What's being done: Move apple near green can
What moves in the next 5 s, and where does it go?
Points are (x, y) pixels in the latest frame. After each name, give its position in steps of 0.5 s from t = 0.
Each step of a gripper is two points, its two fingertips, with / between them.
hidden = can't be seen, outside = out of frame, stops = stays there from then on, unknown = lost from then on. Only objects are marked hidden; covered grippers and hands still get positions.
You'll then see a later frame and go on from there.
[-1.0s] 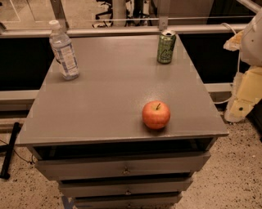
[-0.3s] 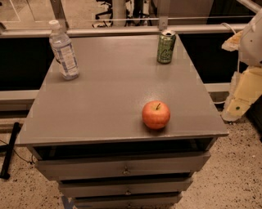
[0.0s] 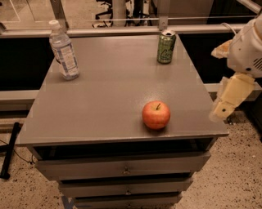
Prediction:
red apple: (156, 115) (156, 115) (156, 115) (156, 115) (156, 115) (159, 110) (163, 102) (166, 93) (170, 84) (174, 72) (179, 60)
robot gripper: (212, 53)/(212, 118) (194, 69)/(192, 127) (180, 81)/(175, 136) (167, 90)/(163, 136) (157, 102)/(154, 130) (161, 97)/(157, 124) (164, 90)/(160, 116) (168, 82)/(163, 107) (171, 73)/(166, 98) (176, 62)/(170, 86) (180, 51)/(175, 73)

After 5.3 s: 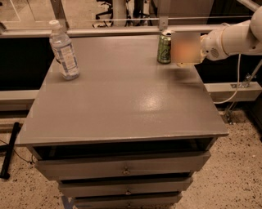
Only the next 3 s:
red apple: (182, 52) (180, 56) (177, 59) stops
robot gripper: (183, 44)/(177, 64) (181, 48)/(174, 66) (179, 52)/(172, 68) (178, 52)/(171, 68) (178, 52)/(171, 69) (193, 47)/(176, 75) (210, 40)/(190, 80)

